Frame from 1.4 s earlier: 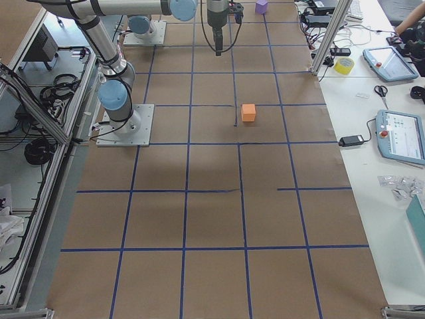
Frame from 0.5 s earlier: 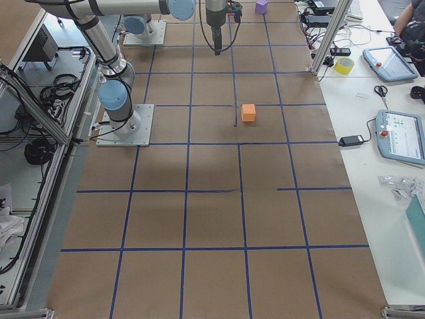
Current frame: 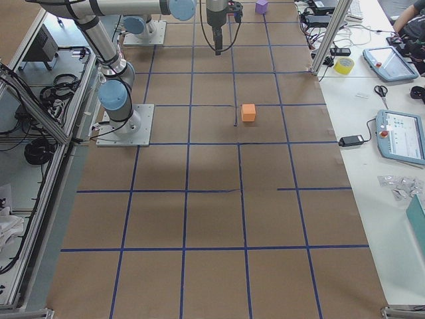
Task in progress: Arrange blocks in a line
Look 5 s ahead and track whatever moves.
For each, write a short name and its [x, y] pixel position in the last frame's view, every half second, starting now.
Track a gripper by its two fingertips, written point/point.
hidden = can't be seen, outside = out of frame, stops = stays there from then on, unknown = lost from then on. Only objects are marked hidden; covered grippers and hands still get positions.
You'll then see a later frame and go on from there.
robot's left gripper: outside outside outside outside outside outside outside outside/[227, 1] outside/[227, 2] stops
robot's right gripper: [216, 42]/[218, 56] [217, 42]/[219, 55] [217, 42]/[219, 55] [216, 42]/[218, 55] [217, 43]/[219, 56] [221, 56]/[223, 68] [238, 72]/[241, 84] [249, 88]/[252, 100] [253, 97]/[255, 110] [252, 102]/[253, 115] [251, 106]/[251, 119]

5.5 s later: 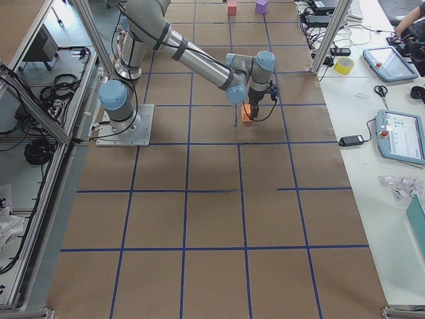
orange block: [248, 112] [248, 112] [249, 110] [251, 89] [252, 73] [252, 68] [252, 64] stops
robot's left gripper: outside/[225, 5] outside/[224, 6] outside/[224, 6] outside/[224, 7] outside/[223, 5] outside/[222, 3] outside/[222, 4] outside/[223, 4] outside/[224, 4] outside/[225, 5] [235, 6]/[238, 14]
robot's right gripper: [250, 108]/[251, 120] [249, 109]/[250, 122] [249, 109]/[250, 118] [254, 95]/[254, 104] [253, 70]/[251, 78] [251, 60]/[251, 67] [253, 61]/[253, 68] [253, 62]/[253, 69] [252, 58]/[253, 69] [254, 47]/[254, 58] [254, 41]/[254, 53]

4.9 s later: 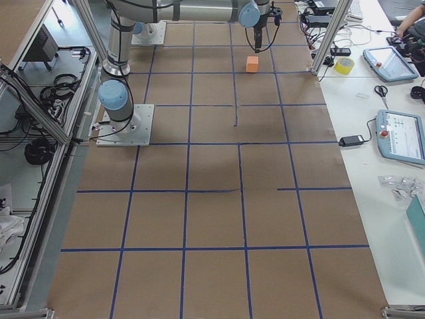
orange block: [252, 64] [252, 64] [252, 64] [254, 60] [258, 48] [262, 36] hidden hidden hidden [248, 3] [248, 6]
robot's left gripper: [233, 3]/[235, 11] [244, 27]/[247, 35] [250, 48]/[254, 55] [251, 55]/[255, 63] [252, 61]/[255, 68] [261, 49]/[262, 54] [260, 14]/[262, 18] outside outside/[249, 1] [246, 4]/[248, 7] [247, 7]/[249, 11]
robot's right gripper: [256, 42]/[256, 54] [235, 43]/[235, 55] [226, 46]/[226, 57] [228, 45]/[229, 57] [230, 46]/[230, 58] [227, 42]/[227, 55] [223, 40]/[223, 53] stops

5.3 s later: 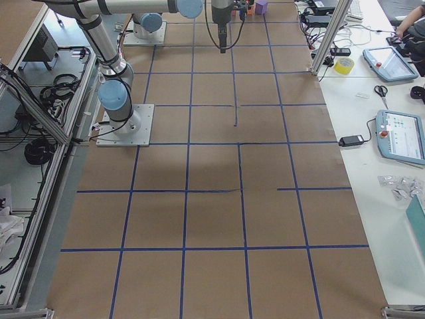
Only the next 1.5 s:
robot's left gripper: [246, 9]/[249, 13] [249, 3]/[253, 9] outside/[247, 0] outside/[240, 4]

